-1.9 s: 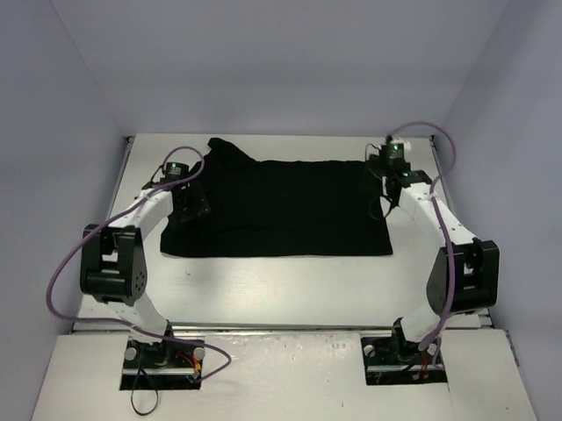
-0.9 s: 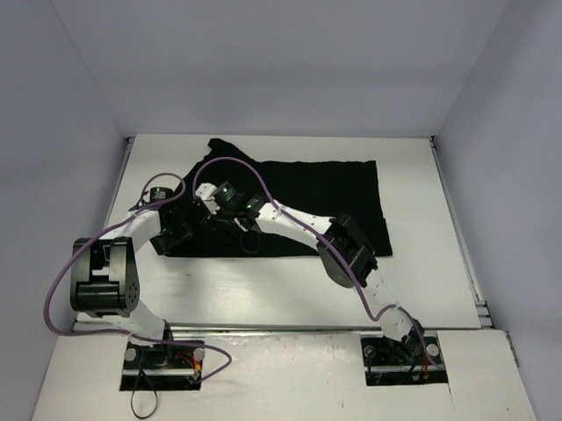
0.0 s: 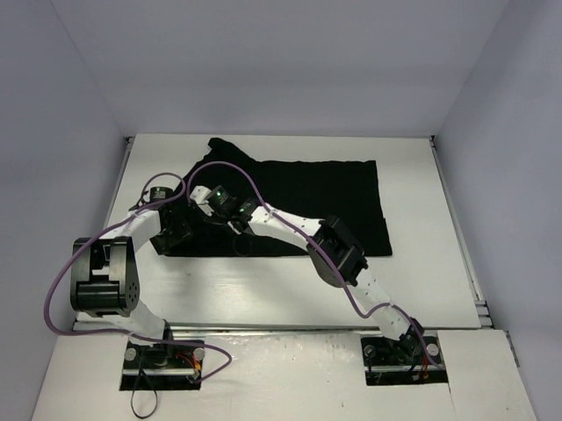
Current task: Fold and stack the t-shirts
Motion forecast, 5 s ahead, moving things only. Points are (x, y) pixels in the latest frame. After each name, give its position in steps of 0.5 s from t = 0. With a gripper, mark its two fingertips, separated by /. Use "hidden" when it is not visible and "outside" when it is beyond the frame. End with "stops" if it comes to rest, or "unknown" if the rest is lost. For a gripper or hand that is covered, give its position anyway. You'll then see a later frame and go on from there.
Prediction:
black t-shirt: (275, 207) (275, 207) (275, 205) (275, 205) (274, 205) (272, 217) (271, 225) (272, 225) (273, 233) (273, 239) (273, 239)
left gripper: (165, 252)/(192, 237) (165, 252)/(192, 237) (165, 252)/(192, 237) (165, 252)/(192, 237) (177, 237)/(205, 227) (171, 246)/(200, 235) (182, 229)/(208, 220) (194, 218)/(219, 210) (187, 211)/(213, 200) (184, 191)/(206, 179) (186, 177)/(204, 169)
right gripper: (205, 222)/(210, 225) (222, 204)/(226, 207) (253, 178)/(258, 182) (278, 173)/(294, 184) (341, 218)/(366, 231) (370, 233)/(397, 248) (367, 221)/(394, 234) (357, 212)/(383, 222) (362, 210)/(388, 221) (365, 200)/(390, 211) (362, 188)/(386, 198)

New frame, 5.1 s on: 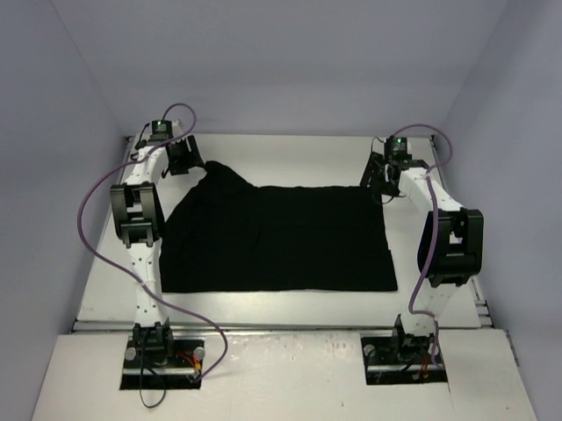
black t-shirt: (273, 239) (273, 239) (273, 239) (273, 239) (273, 239) (273, 239) (273, 238) (273, 236) (275, 227) (277, 232) (277, 239)
left gripper: (187, 173)/(204, 166) (193, 171)/(208, 164) (204, 168)/(213, 163) (207, 169)/(212, 166) (205, 172)/(209, 171) (206, 167)/(209, 166) (208, 168)/(211, 167) (208, 165)/(211, 163) (206, 146)/(209, 145) (204, 178)/(206, 176) (202, 201)/(205, 199)
right gripper: (361, 185)/(385, 195) (362, 187)/(385, 198) (362, 189)/(385, 200) (363, 187)/(387, 198) (364, 181)/(389, 191) (360, 187)/(384, 194) (362, 186)/(379, 191) (366, 184)/(372, 186) (368, 178)/(374, 180) (377, 193)/(383, 195) (375, 216)/(380, 218)

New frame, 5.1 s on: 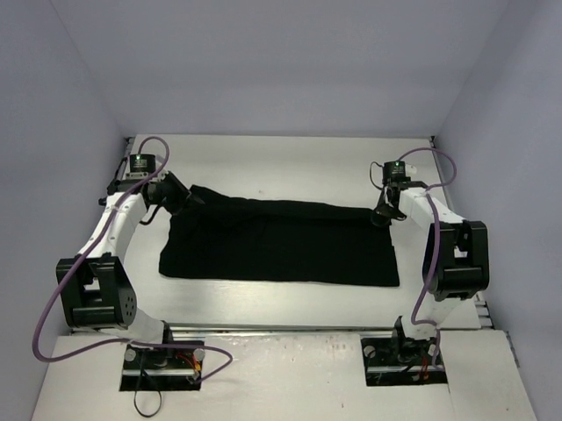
black t-shirt: (278, 240) (278, 242) (278, 242) (278, 242) (278, 236) (277, 226) (276, 217) stops
left gripper: (202, 205)/(205, 203) (202, 217)/(204, 215) (194, 233)/(202, 225) (183, 231)/(202, 216) (192, 211)/(214, 202) (189, 197)/(213, 189) (191, 187)/(216, 181) (227, 209)/(244, 208) (245, 229)/(256, 228) (250, 228)/(258, 228) (250, 226)/(255, 226)
right gripper: (374, 220)/(379, 223) (375, 226)/(380, 229) (376, 229)/(386, 232) (375, 224)/(393, 228) (368, 217)/(389, 223) (367, 210)/(388, 216) (368, 200)/(390, 206) (368, 196)/(392, 206) (369, 206)/(393, 216) stops

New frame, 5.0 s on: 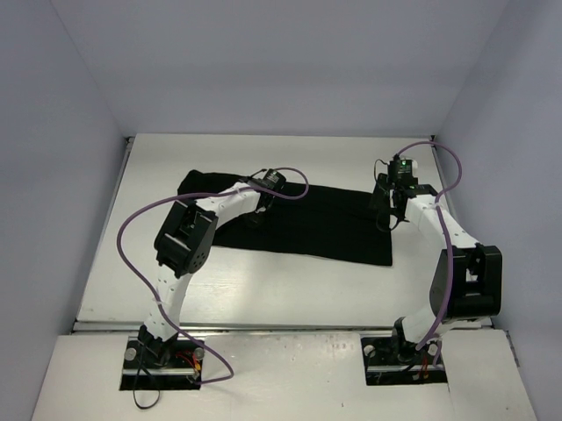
left gripper: (250, 227)/(256, 227) (250, 213)/(255, 213) (236, 204)/(250, 207) (207, 198)/(234, 201) (184, 181)/(210, 176) (186, 174)/(208, 170) (179, 171)/(202, 166) (188, 177)/(213, 173) (203, 200)/(231, 196) (200, 220)/(229, 216) (201, 228)/(230, 224)

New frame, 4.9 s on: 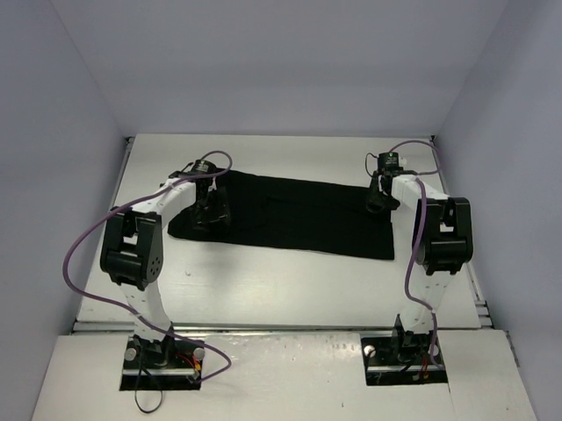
black t-shirt: (278, 211) (278, 211) (278, 211) (277, 211) (276, 211) (275, 211) (274, 212) (257, 226) (269, 239) stops
left gripper: (200, 229)/(229, 225) (203, 227)/(231, 223) (197, 220)/(226, 217) (193, 211)/(221, 207) (195, 199)/(222, 194) (198, 187)/(224, 182) (209, 195)/(235, 191) (212, 173)/(233, 169) (248, 171)/(268, 173) (221, 148)/(245, 148) (234, 175)/(256, 176)
right gripper: (366, 205)/(389, 211) (366, 205)/(389, 211) (366, 206)/(389, 212) (366, 204)/(389, 210) (366, 199)/(389, 205) (365, 194)/(388, 199) (350, 206)/(373, 213) (316, 248)/(337, 259) (280, 279)/(302, 284) (286, 228)/(307, 228) (294, 248)/(315, 247)

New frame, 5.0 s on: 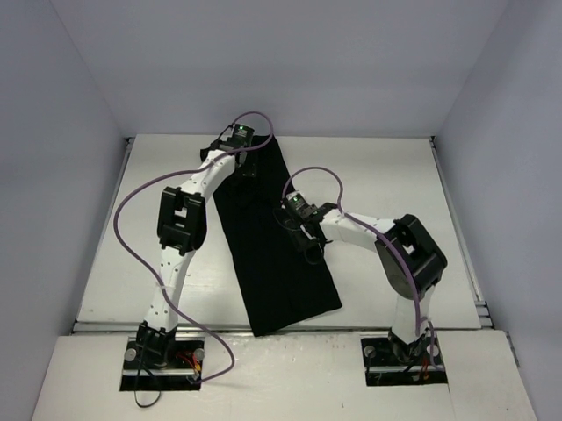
black t-shirt: (269, 239) (269, 237) (266, 236) (266, 237) (266, 236) (268, 227) (267, 213) (267, 209) stops
left gripper: (234, 175)/(256, 176) (245, 169)/(265, 171) (243, 164)/(265, 165) (222, 170)/(247, 170) (216, 222)/(243, 221) (221, 216)/(247, 217) (219, 197)/(242, 195) (205, 241)/(231, 236) (203, 274)/(229, 264) (206, 288)/(229, 279) (212, 291)/(231, 282)
right gripper: (294, 248)/(315, 247) (289, 258)/(309, 255) (288, 251)/(309, 249) (297, 227)/(319, 227) (297, 230)/(321, 228) (293, 221)/(318, 220) (301, 206)/(325, 205) (307, 226)/(331, 231) (308, 260)/(331, 269) (307, 268)/(331, 276) (306, 275)/(328, 282)

